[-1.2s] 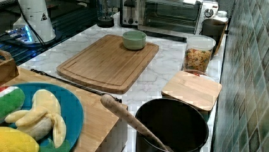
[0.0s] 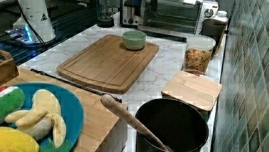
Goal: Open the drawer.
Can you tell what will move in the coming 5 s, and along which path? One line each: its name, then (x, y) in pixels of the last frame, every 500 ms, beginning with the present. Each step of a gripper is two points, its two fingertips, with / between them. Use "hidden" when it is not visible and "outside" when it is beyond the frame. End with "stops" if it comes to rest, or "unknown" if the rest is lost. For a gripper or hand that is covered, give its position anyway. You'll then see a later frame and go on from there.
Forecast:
wooden drawer with black handle: (44, 114) (44, 114) (44, 114) (44, 114) (44, 114) (44, 114) (44, 114) (44, 114) (47, 111) (56, 104) (65, 97)
black robot gripper: outside outside (81, 64)/(108, 54) (80, 68)/(106, 58) (78, 75)/(103, 64) (78, 80)/(102, 68) (77, 87)/(101, 75) (77, 95)/(100, 83) (79, 96)/(103, 84) (86, 87)/(111, 76) (93, 79)/(118, 68)

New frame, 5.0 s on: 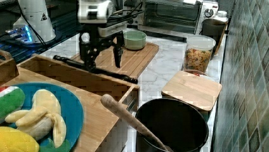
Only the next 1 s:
wooden drawer with black handle: (65, 97) (79, 84) (88, 77)
black robot gripper: (93, 79)/(118, 68) (106, 68)/(127, 58) (113, 61)/(132, 52)

